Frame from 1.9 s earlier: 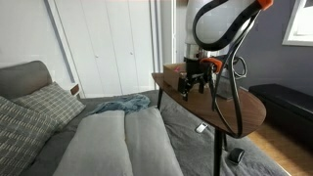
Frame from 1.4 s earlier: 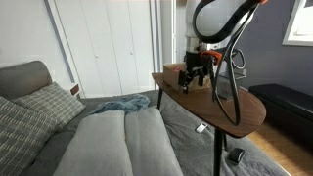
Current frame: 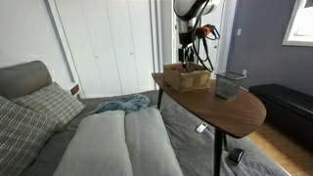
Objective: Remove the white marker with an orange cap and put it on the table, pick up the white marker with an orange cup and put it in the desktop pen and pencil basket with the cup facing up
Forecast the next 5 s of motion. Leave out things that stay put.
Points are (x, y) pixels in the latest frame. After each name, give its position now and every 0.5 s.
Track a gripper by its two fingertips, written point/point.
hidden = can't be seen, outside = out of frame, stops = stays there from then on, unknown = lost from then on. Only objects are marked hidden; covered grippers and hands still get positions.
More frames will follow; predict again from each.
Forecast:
white marker with orange cap: hidden hidden hidden hidden hidden (186, 70) (186, 60) (189, 62) (192, 63) (202, 75) (211, 92)
gripper: (192, 61)/(185, 68) (190, 65)/(184, 71) (190, 68)/(184, 74) (189, 71)/(185, 75) (189, 75)/(188, 77) (188, 72)/(187, 73) (188, 61)/(187, 62) (192, 62)/(191, 63) (194, 64)/(193, 65) (202, 75)/(201, 77) (213, 93)/(212, 95)

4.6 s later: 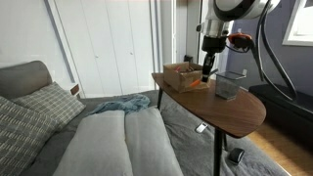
white marker with orange cap: (204, 78) (213, 94) (214, 103) (214, 103) (214, 103) (214, 103) (214, 103) (214, 101) (212, 93) (214, 69) (220, 58)
gripper: (205, 80)/(204, 81) (214, 96)/(213, 97) (213, 95)/(211, 99) (213, 91)/(209, 100) (213, 87)/(213, 97) (204, 90)/(206, 100) (203, 97)/(205, 103) (204, 101)/(204, 102) (203, 92)/(203, 93) (204, 66)/(203, 68) (214, 49)/(213, 50)

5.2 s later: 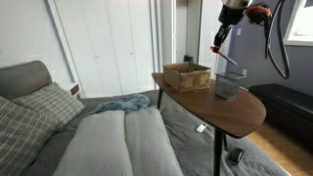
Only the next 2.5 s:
white marker with orange cap: (224, 56) (224, 64) (224, 73) (226, 83) stops
gripper: (216, 51)/(215, 52) (218, 59)/(217, 60) (216, 64)/(215, 65) (218, 64)/(214, 68) (221, 56)/(212, 63) (225, 53)/(215, 61)

